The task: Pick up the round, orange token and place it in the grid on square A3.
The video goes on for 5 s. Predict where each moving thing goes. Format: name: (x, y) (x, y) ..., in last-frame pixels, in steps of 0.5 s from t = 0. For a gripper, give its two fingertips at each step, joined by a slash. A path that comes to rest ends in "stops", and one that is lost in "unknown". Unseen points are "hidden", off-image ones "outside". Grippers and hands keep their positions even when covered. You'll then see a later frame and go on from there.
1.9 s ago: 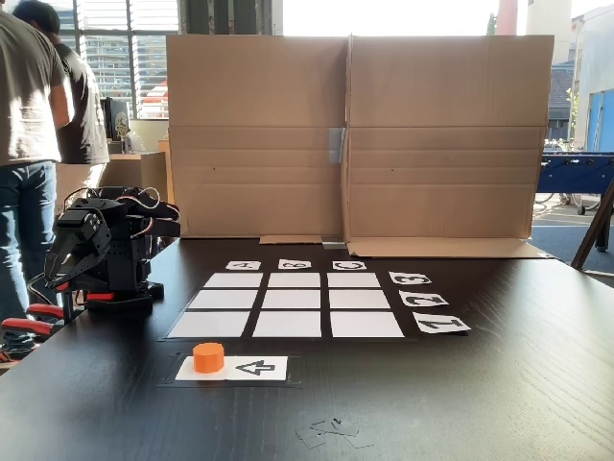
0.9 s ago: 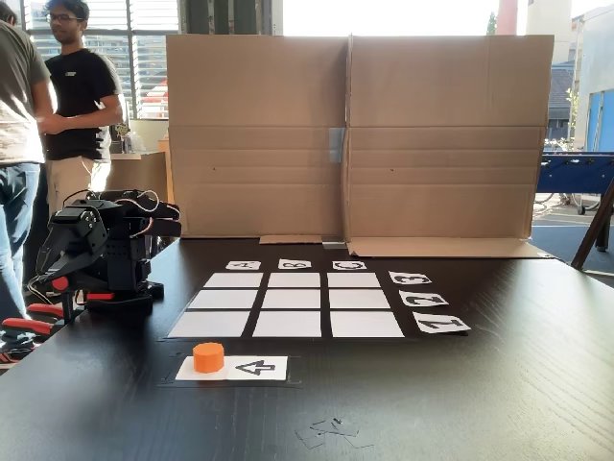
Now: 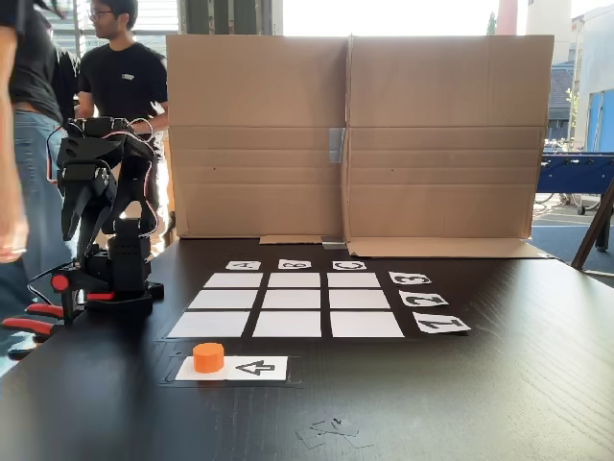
round orange token: (208, 357) (208, 357) (208, 357) (208, 357) (208, 357) (209, 357) (211, 358) (213, 358) (210, 333) (224, 283) (238, 254)
black robot gripper: (79, 261)/(66, 239) (109, 259)/(108, 247) (141, 277)/(147, 269) (159, 298)/(191, 287) (166, 321)/(205, 317) (175, 339)/(216, 338) (186, 349)/(222, 348) (196, 358)/(229, 358) (195, 337)/(228, 334) (209, 289)/(240, 282) (227, 261)/(248, 252)

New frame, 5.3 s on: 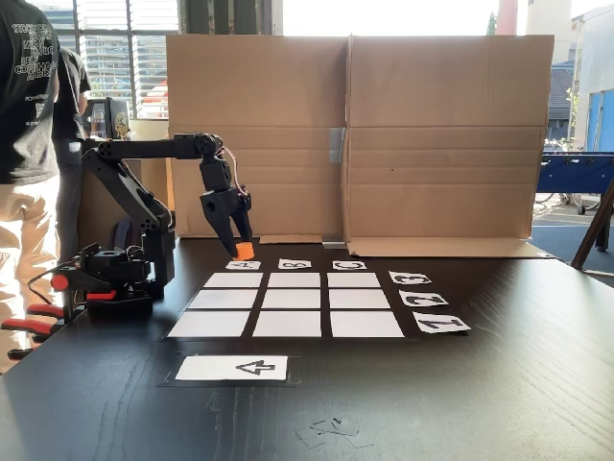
round orange token: (243, 251) (228, 254) (228, 272) (224, 279) stops
black robot gripper: (234, 256)/(248, 248) (223, 259)/(230, 251) (224, 279)/(229, 270) (221, 283)/(225, 275) (220, 286)/(226, 272) (234, 271)/(248, 242) (254, 249)/(274, 208) (247, 232)/(270, 187) (133, 242)/(143, 217) (40, 256)/(40, 249) (35, 283)/(37, 275)

